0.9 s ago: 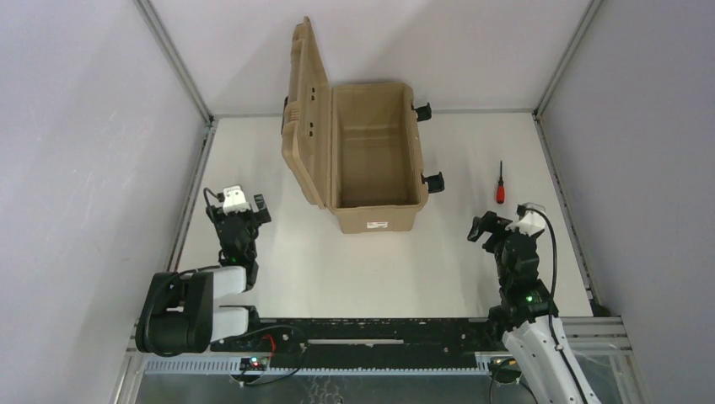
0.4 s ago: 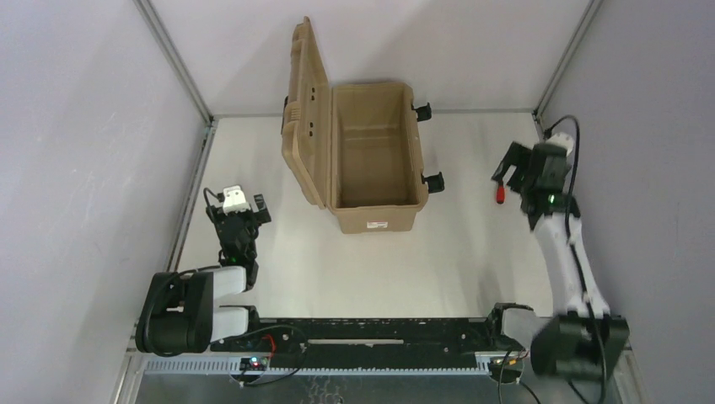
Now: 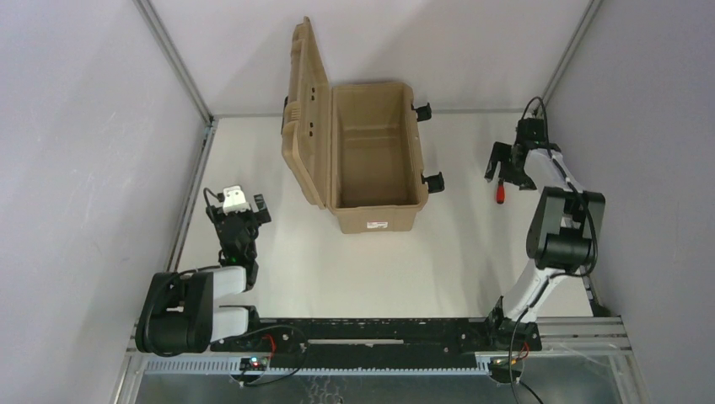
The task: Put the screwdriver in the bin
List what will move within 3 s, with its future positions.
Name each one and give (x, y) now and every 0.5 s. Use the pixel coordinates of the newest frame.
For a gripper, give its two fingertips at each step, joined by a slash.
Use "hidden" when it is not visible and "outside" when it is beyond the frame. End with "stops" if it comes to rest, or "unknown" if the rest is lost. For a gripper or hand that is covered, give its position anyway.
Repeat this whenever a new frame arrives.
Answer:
red-handled screwdriver: (500, 183) (500, 183) (516, 158) (439, 110) (376, 127) (370, 157) (361, 171)
right gripper: (488, 177)/(508, 182) (496, 186)/(504, 189) (510, 162)/(518, 164) (437, 119)/(444, 120) (375, 136)/(382, 136) (365, 159)/(375, 159) (375, 143)/(390, 143)

